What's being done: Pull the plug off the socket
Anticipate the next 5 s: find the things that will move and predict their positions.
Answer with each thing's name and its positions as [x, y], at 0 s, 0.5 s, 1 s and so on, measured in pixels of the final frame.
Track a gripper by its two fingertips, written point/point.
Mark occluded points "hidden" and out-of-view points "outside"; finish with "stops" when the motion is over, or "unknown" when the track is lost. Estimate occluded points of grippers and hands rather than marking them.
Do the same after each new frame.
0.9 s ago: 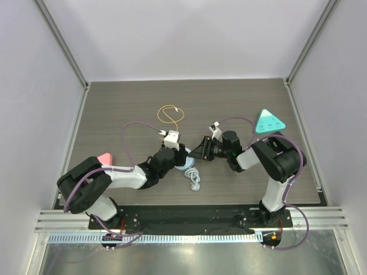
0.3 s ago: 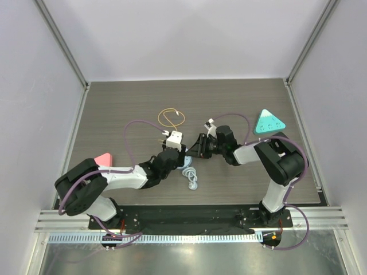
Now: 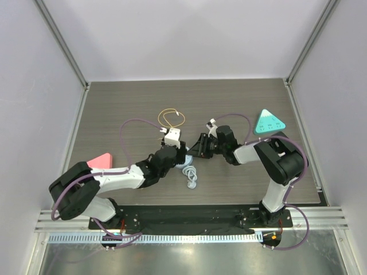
yellow plug with cable: [178, 150] [178, 127] [166, 115] [160, 115] stops
round light blue socket: [182, 158] [185, 153] [189, 151] [191, 148] [192, 147] [193, 146] [195, 135] [197, 121] [202, 113] stops
robot's left gripper: [177, 146]/[186, 149] [177, 125]/[186, 126] [163, 114]/[171, 112] [156, 117]/[162, 113] [156, 121]/[165, 114] [159, 139]/[169, 136] [157, 161]/[166, 160] [155, 158]/[165, 157] stops
robot's right gripper: [188, 153]/[192, 154] [192, 150]/[196, 151] [196, 148]/[200, 149] [199, 145]/[204, 146] [199, 145]/[204, 145] [200, 144]/[204, 145] [202, 138]/[207, 140] [205, 111]/[210, 113] [203, 114]/[215, 117] [205, 128]/[222, 131] [211, 158]/[227, 162]

